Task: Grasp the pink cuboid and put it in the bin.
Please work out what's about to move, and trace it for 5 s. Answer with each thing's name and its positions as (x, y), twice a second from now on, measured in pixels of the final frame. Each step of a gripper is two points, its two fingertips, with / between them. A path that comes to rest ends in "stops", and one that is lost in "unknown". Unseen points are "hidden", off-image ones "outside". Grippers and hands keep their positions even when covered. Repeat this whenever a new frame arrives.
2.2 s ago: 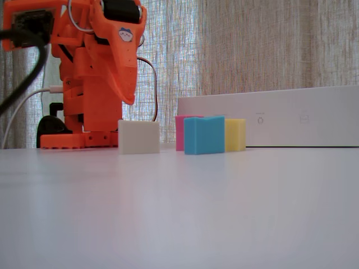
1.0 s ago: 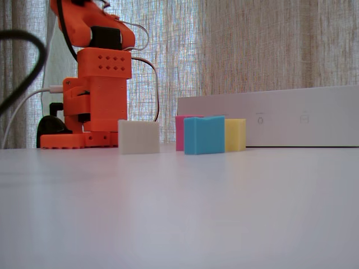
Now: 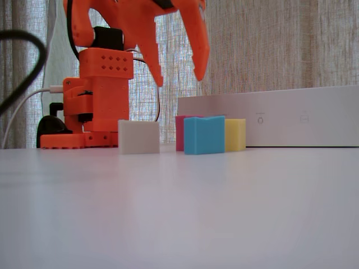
pink cuboid: (190, 133) (188, 133) (186, 133) (184, 131) (199, 74) hidden hidden hidden hidden hidden hidden
orange gripper: (160, 86)/(200, 80) (165, 107)/(201, 102) (169, 128)/(201, 124) (172, 145)/(200, 142) (193, 87)/(212, 83) (226, 51)/(251, 46) (235, 106)/(280, 100) outside (190, 2)/(197, 0) (165, 79)/(180, 61) (158, 99)/(171, 83)

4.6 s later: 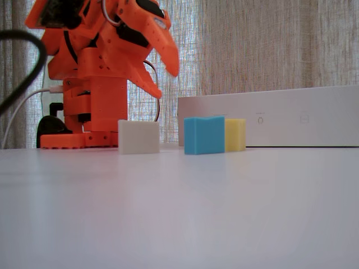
orange gripper: (159, 98)/(176, 76) (158, 100)/(170, 85) (157, 101)/(164, 94) (156, 103)/(159, 102) stops

